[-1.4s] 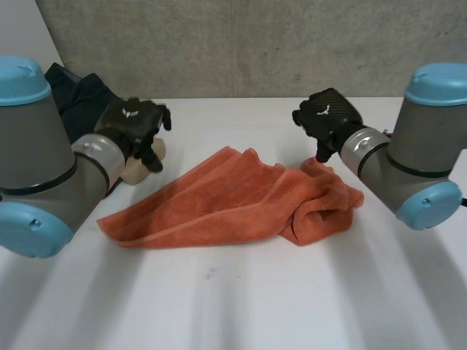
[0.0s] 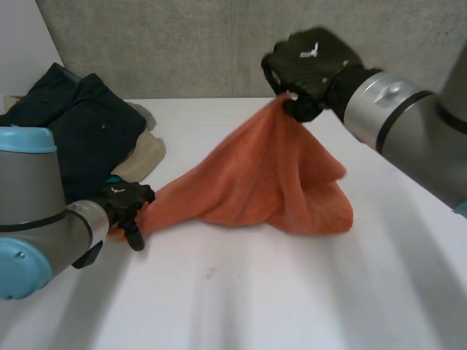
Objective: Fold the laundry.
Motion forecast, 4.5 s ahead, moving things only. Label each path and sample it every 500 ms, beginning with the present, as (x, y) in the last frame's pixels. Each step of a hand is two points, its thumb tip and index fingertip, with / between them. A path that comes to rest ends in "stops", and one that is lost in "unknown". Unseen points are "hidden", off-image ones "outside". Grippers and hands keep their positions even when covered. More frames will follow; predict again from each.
orange towel: (257, 179) (243, 121) (229, 64) (235, 81) (246, 117) (257, 152) (252, 119) (246, 86) (252, 123) (260, 169)
left black-gloved robot hand: (138, 247)/(152, 199) (127, 150)/(135, 118) (116, 53)/(118, 36) (120, 63)/(123, 47) (128, 99)/(133, 81) (136, 136)/(143, 114) (131, 108)/(137, 88) (125, 81)/(130, 62) (131, 146)/(137, 128) (126, 217)/(138, 200)
right black-gloved robot hand: (287, 107)/(280, 93) (332, 77)/(327, 62) (376, 47)/(374, 32) (380, 84)/(377, 69) (374, 138)/(369, 122) (367, 192)/(361, 176) (398, 140)/(394, 122) (429, 87)/(427, 68) (424, 136)/(420, 120) (430, 202)/(420, 189)

